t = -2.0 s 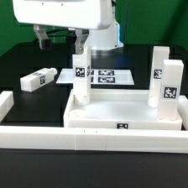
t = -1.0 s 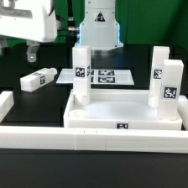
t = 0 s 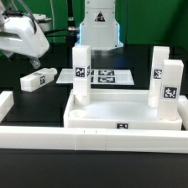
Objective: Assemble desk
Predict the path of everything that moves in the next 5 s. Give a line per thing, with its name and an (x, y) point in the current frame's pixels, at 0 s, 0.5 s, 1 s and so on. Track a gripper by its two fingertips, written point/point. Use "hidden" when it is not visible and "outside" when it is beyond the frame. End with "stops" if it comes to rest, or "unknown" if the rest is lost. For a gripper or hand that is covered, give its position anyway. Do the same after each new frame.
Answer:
white desk leg: (38, 79) (38, 79) (38, 79) (38, 79) (38, 79) (38, 79) (38, 79) (39, 79) (40, 76) (37, 60) (39, 58)
gripper: (16, 62)/(34, 66) (16, 63)/(35, 66) (16, 66)/(35, 68) (17, 69)/(36, 70) (17, 69)/(35, 72) (16, 73)/(35, 76) (19, 79)/(38, 82) (24, 84)/(35, 86) (22, 82)/(30, 84) (21, 62)/(30, 64) (21, 59)/(30, 61)

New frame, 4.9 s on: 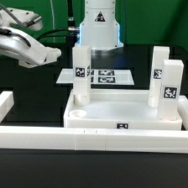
white desk leg: (39, 57) (38, 60) (37, 61) (37, 68) (39, 69) (47, 70) (61, 71) (67, 72) (70, 70) (75, 71) (75, 69)
gripper: (21, 59)/(31, 61) (25, 54)/(34, 57) (20, 54)/(30, 56) (23, 52)/(35, 53) (25, 52)/(38, 53) (38, 48)/(52, 49) (59, 44)/(76, 45) (59, 44)/(76, 46) (65, 42)/(83, 44) (68, 43)/(86, 45) (73, 44)/(91, 46)

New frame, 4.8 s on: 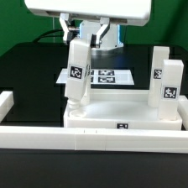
white desk leg: (78, 72) (72, 64) (68, 59) (69, 59) (71, 62) (75, 65) (76, 71) (75, 74) (79, 76) (82, 79) (83, 80)
gripper: (73, 43)/(91, 45) (62, 32)/(80, 34) (63, 26)/(81, 27) (62, 29)/(80, 30) (66, 34)/(85, 34) (66, 36)/(84, 36) (66, 45)/(84, 45) (67, 47)/(86, 47) (77, 50)/(95, 50) (76, 52)/(94, 52) (75, 52)/(93, 52)

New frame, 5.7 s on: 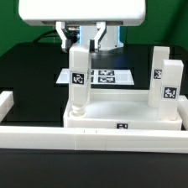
white desk leg: (79, 78) (78, 78) (78, 78) (79, 81) (77, 83) (76, 83) (76, 83) (78, 83) stops
gripper: (71, 51)/(89, 51) (70, 50)/(88, 50) (71, 51)/(89, 52) (70, 54)/(88, 54) (70, 57)/(88, 58) (68, 56)/(86, 57) (69, 56)/(87, 57) (63, 55)/(93, 58) (58, 47)/(97, 50) (55, 44)/(95, 47) (62, 53)/(101, 53)

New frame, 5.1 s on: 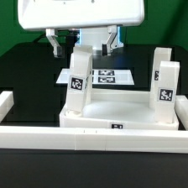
white desk leg: (78, 83) (78, 83) (78, 83) (78, 83) (75, 83) (73, 83) (75, 84) (81, 84) (83, 84) stops
white desk top with three legs: (121, 106) (121, 106) (121, 106) (121, 106) (121, 106) (122, 106) (125, 106) (129, 106) stops
gripper: (63, 56)/(102, 55) (66, 55)/(103, 51) (62, 55)/(101, 55) (56, 64)/(93, 63) (63, 65)/(80, 64) (65, 64)/(81, 65) (69, 64)/(81, 66) (80, 64)/(86, 68) (80, 64)/(89, 69) (73, 65)/(99, 69) (66, 67)/(101, 68)

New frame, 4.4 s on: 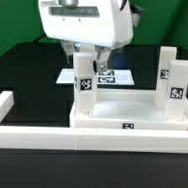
white desk leg: (84, 84) (84, 84) (84, 84) (84, 84) (84, 85) (85, 85) (87, 85) stops
gripper: (75, 64)/(98, 70) (68, 66)/(101, 68) (66, 68)/(103, 67) (64, 70)/(100, 67) (75, 69)/(91, 68) (77, 69)/(93, 69) (80, 69)/(95, 71) (84, 69)/(93, 72) (77, 68)/(100, 74) (73, 70)/(106, 73) (72, 71)/(110, 72)

